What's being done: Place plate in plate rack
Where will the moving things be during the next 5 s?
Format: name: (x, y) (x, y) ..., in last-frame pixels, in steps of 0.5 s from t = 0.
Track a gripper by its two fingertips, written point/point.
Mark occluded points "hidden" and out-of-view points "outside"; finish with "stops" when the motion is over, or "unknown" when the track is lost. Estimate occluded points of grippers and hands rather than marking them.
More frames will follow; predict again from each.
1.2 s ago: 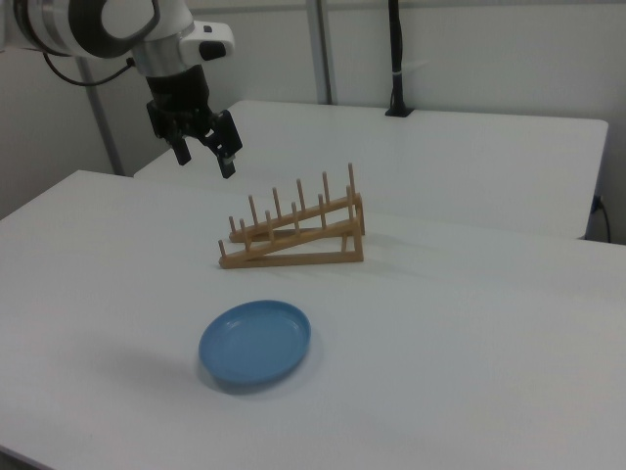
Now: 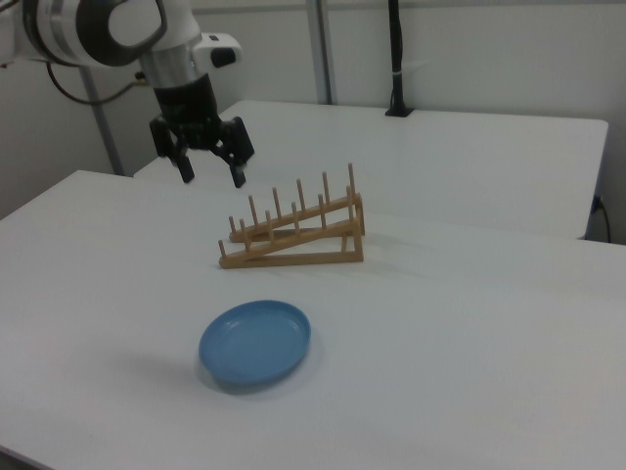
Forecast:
blue plate: (255, 343) (255, 343) (255, 343) (255, 343) (255, 343) (266, 327) (265, 287) (249, 224) (233, 162) (230, 156) (232, 175)
gripper: (243, 188)/(195, 186) (278, 229)/(227, 232) (318, 281)/(269, 281) (324, 325)/(281, 320) (328, 343)/(294, 336) (321, 342)/(312, 340) (326, 303)/(324, 302) (315, 215)/(313, 215) (259, 131)/(257, 131) (227, 132)/(226, 132) (227, 162)/(226, 162)

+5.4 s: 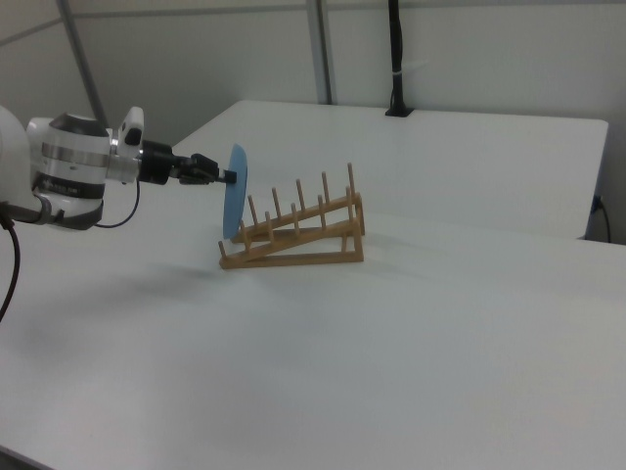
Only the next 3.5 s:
blue plate: (235, 192) (235, 202) (236, 211) stops
gripper: (236, 179)/(235, 179) (235, 187)/(235, 188) (238, 187)/(232, 193) (224, 165)/(213, 164) (178, 159)/(169, 143) (205, 169)/(180, 155) (220, 169)/(175, 162) unknown

